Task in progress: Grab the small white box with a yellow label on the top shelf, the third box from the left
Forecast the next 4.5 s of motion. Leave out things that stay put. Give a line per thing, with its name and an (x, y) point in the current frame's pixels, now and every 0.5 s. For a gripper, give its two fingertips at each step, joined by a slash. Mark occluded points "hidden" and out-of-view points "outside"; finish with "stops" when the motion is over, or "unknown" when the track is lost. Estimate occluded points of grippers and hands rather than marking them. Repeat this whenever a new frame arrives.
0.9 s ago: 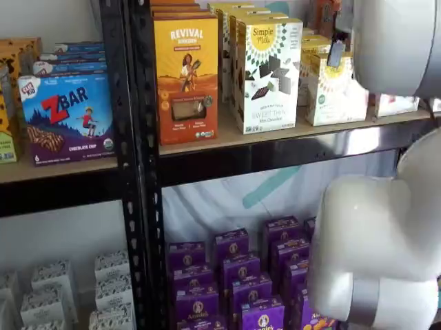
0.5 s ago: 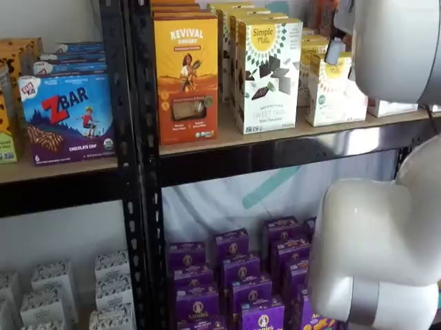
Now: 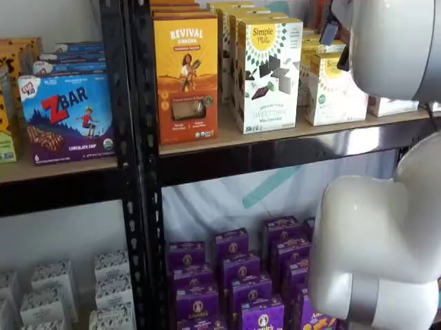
small white box with yellow label: (338, 89) (338, 89) (338, 89) (338, 89) (338, 89) (338, 89) (340, 89) (344, 89) (350, 98) (356, 112)
robot gripper: (325, 44)/(342, 69) (325, 47)/(342, 74) (326, 51)/(342, 78) (327, 54)/(343, 81) (331, 54)/(343, 82) (333, 55)/(344, 82) (336, 56)/(346, 81) (338, 55)/(347, 80) (343, 61)/(352, 87) (349, 72)/(360, 101)

